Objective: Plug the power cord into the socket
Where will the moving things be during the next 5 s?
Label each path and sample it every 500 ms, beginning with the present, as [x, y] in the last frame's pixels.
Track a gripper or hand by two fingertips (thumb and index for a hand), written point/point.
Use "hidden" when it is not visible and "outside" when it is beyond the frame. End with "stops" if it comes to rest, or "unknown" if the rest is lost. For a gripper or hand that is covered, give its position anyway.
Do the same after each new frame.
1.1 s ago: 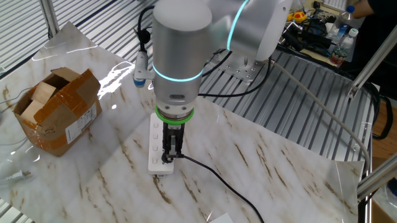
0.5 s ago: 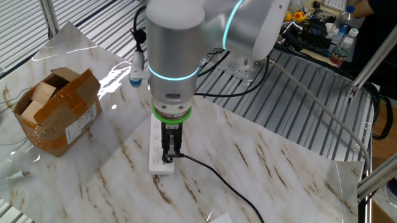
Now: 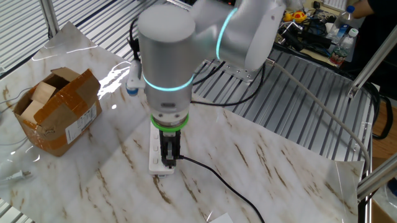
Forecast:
human hand: outside outside outside outside outside outside outside [338, 5]/[333, 1] [341, 6]/[337, 2] [344, 6]/[341, 2] [346, 6]/[343, 2]
gripper: [171, 166]/[172, 155] [172, 166]/[173, 149] [174, 150]/[173, 137] [173, 147]/[173, 136] [173, 144]/[173, 144] [174, 151]/[174, 151] [173, 151]/[173, 151] [170, 152]/[170, 152] [169, 152]/[169, 152] [173, 144]/[173, 144] [171, 138]/[169, 133]

